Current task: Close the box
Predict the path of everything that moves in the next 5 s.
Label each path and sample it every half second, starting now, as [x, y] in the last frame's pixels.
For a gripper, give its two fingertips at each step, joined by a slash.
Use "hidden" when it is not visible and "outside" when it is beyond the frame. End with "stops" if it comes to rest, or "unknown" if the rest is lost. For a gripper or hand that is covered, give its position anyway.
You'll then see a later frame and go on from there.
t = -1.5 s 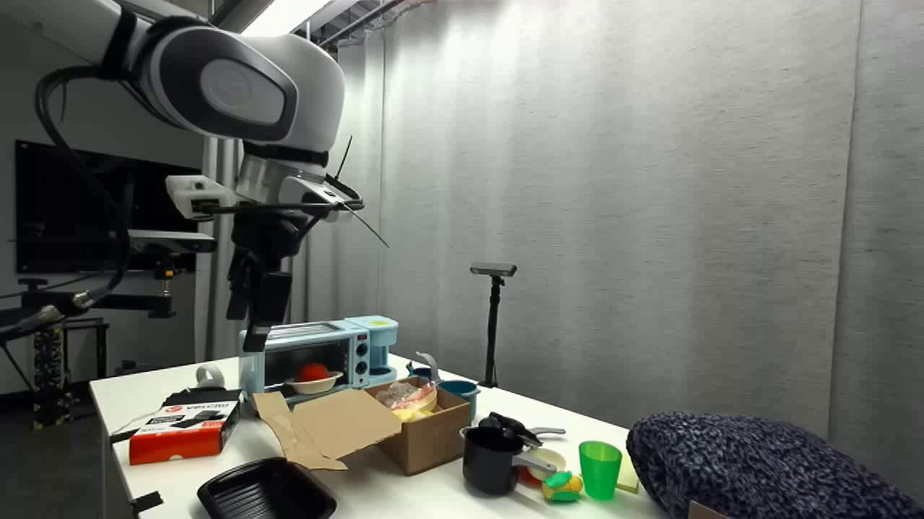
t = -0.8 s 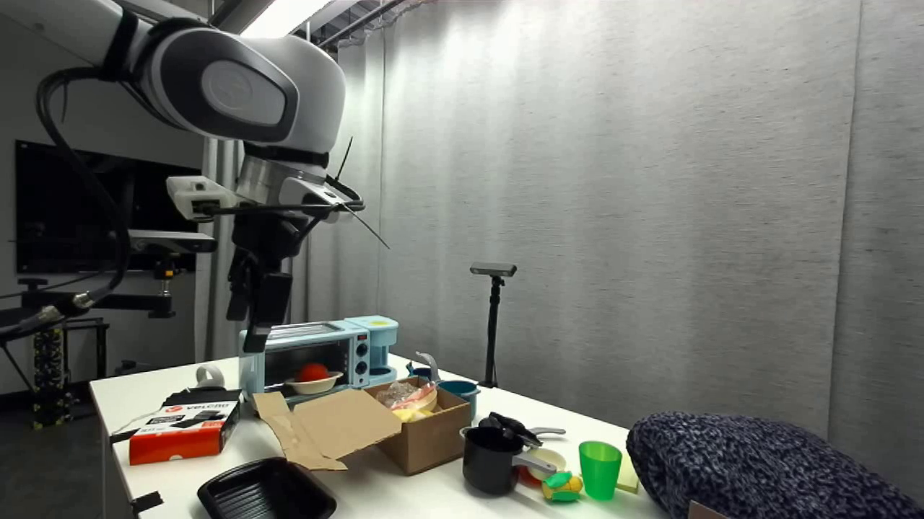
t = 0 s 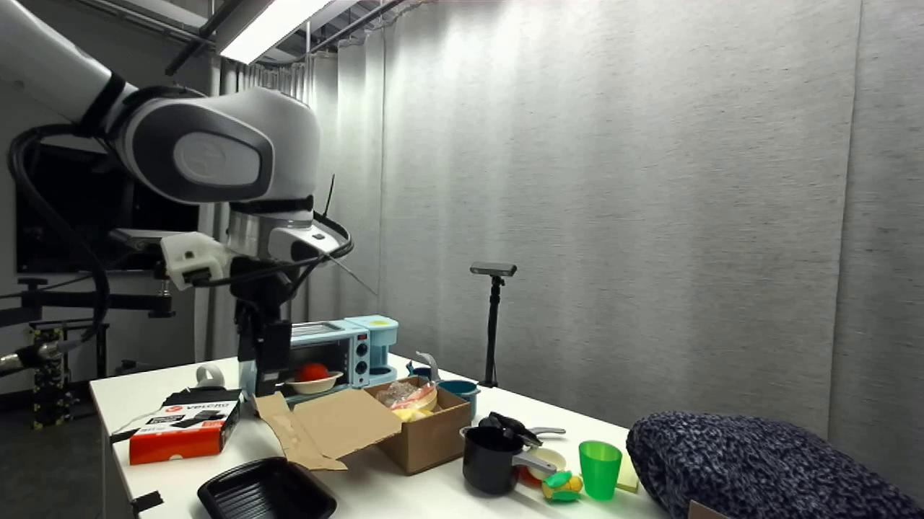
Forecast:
gripper: [265, 393]/[248, 362] [236, 440]/[218, 406] [231, 465]/[221, 429] [253, 482]/[244, 449] [257, 484]/[247, 451] [258, 486]/[247, 453] [275, 483]/[255, 454] [280, 473]/[255, 450] [310, 441]/[283, 421] [316, 457]/[295, 435] [272, 504]/[274, 468]

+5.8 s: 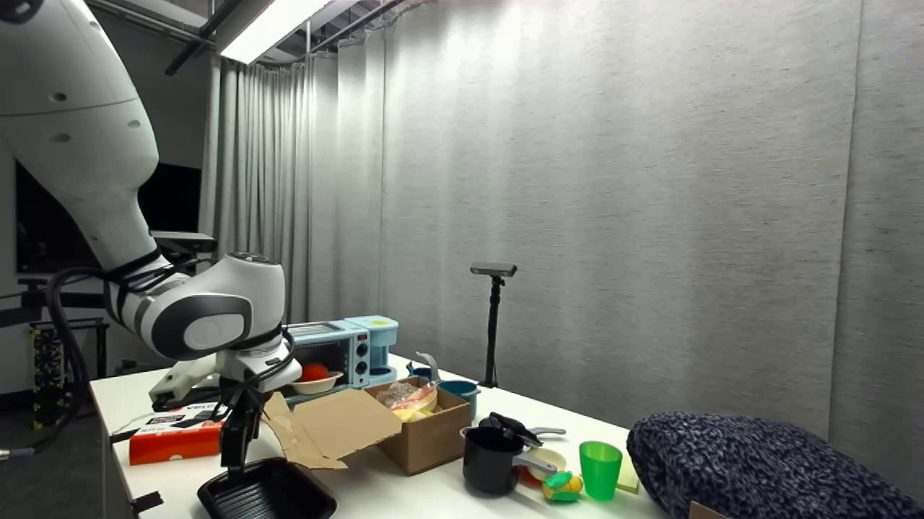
brown cardboard box: [378, 427] [378, 427] [378, 427] [378, 427] [378, 427] [378, 427] [378, 427] [378, 428] [382, 429] [395, 426] [404, 423]
gripper: [237, 473]/[251, 436] [251, 461]/[262, 427] [247, 441]/[262, 407] [265, 455]/[283, 415] [283, 470]/[299, 429] [283, 477]/[304, 434] [276, 478]/[297, 436] [278, 485]/[296, 444] [297, 479]/[303, 462] [329, 446]/[329, 444] [352, 441]/[353, 440]

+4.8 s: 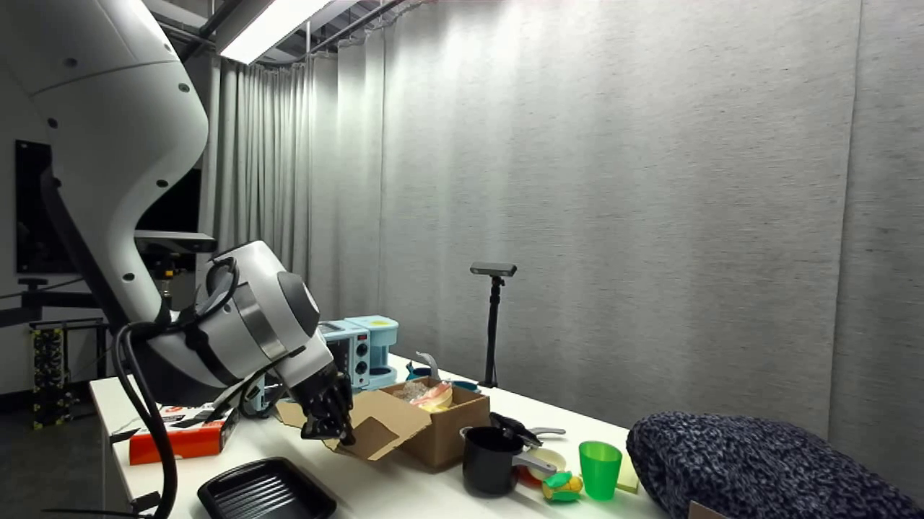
brown cardboard box: [403, 424] [404, 421] [404, 418] [404, 414] [402, 403] [401, 395] [403, 391] [403, 391] [403, 393] [404, 390] [406, 381]
gripper: [349, 440]/[349, 439] [340, 445]/[341, 443] [337, 430]/[337, 429] [372, 399]/[372, 398] [401, 363]/[401, 362] [424, 341]/[424, 340] [422, 344]/[423, 344] [423, 343]/[423, 342] [424, 352]/[424, 351] [434, 348]/[434, 347] [453, 326]/[453, 326]

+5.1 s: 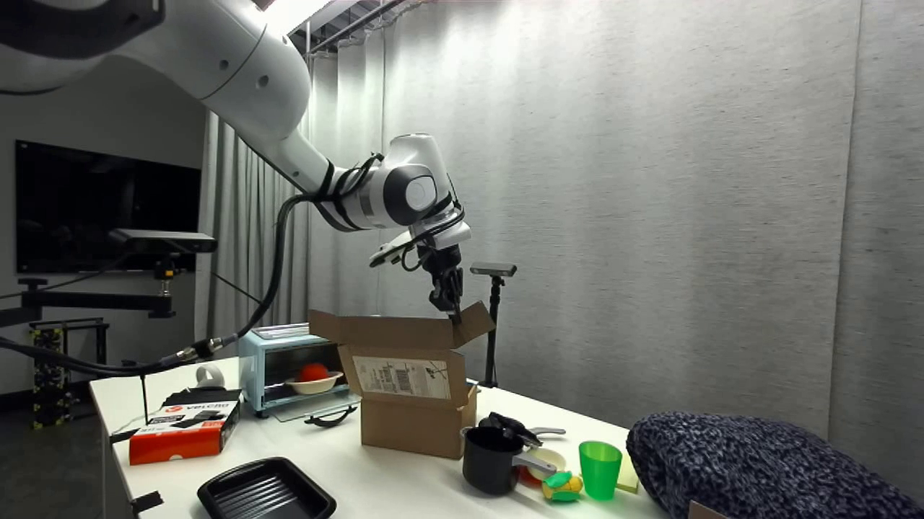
brown cardboard box: [407, 379] [411, 386] [414, 388] [413, 387] [399, 379] [380, 392] [358, 407] [358, 405] [356, 422] [355, 437] [355, 437]
gripper: [458, 322]/[458, 322] [474, 329]/[475, 329] [479, 331]/[480, 330] [478, 328]/[478, 327] [458, 314]/[458, 313] [458, 332]/[458, 331] [448, 349]/[448, 348] [442, 341]/[443, 338] [412, 341]/[414, 331] [407, 378]/[393, 365] [389, 440]/[381, 410]

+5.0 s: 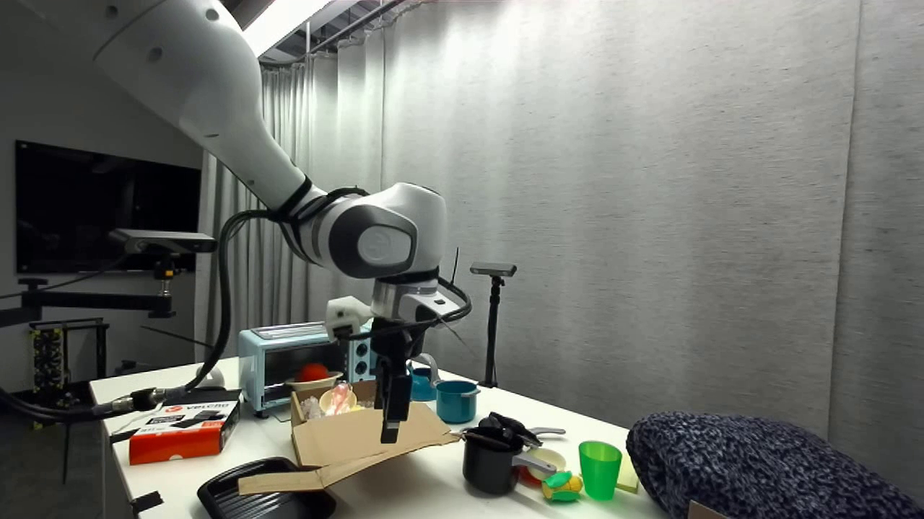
brown cardboard box: [355, 437] [355, 437] [355, 437] [355, 437] [355, 437] [357, 437] [359, 438] [362, 438] [376, 437] [373, 430] [372, 417]
gripper: [389, 440]/[381, 410] [382, 451]/[377, 418] [382, 451]/[377, 418] [398, 479]/[393, 441] [401, 491]/[401, 447] [409, 476]/[409, 432] [408, 471]/[408, 453] [410, 462]/[410, 461] [428, 442]/[428, 441] [432, 420]/[431, 419] [423, 386]/[423, 385]

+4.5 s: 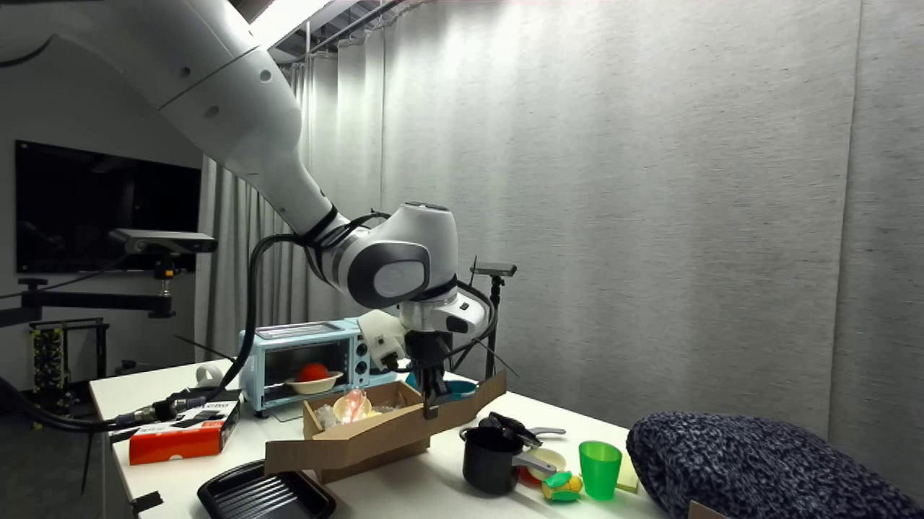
brown cardboard box: [372, 428] [372, 416] [375, 411] [378, 405] [378, 401] [378, 397] [369, 392] [345, 384] [343, 382] [340, 387] [336, 396]
gripper: [431, 417]/[431, 416] [423, 384]/[423, 383] [423, 357]/[423, 356] [425, 357]/[424, 356] [425, 367]/[424, 366] [426, 363]/[426, 362] [414, 325]/[413, 325] [383, 321]/[383, 321] [375, 314]/[374, 313] [360, 322]/[359, 321] [356, 339]/[353, 334]

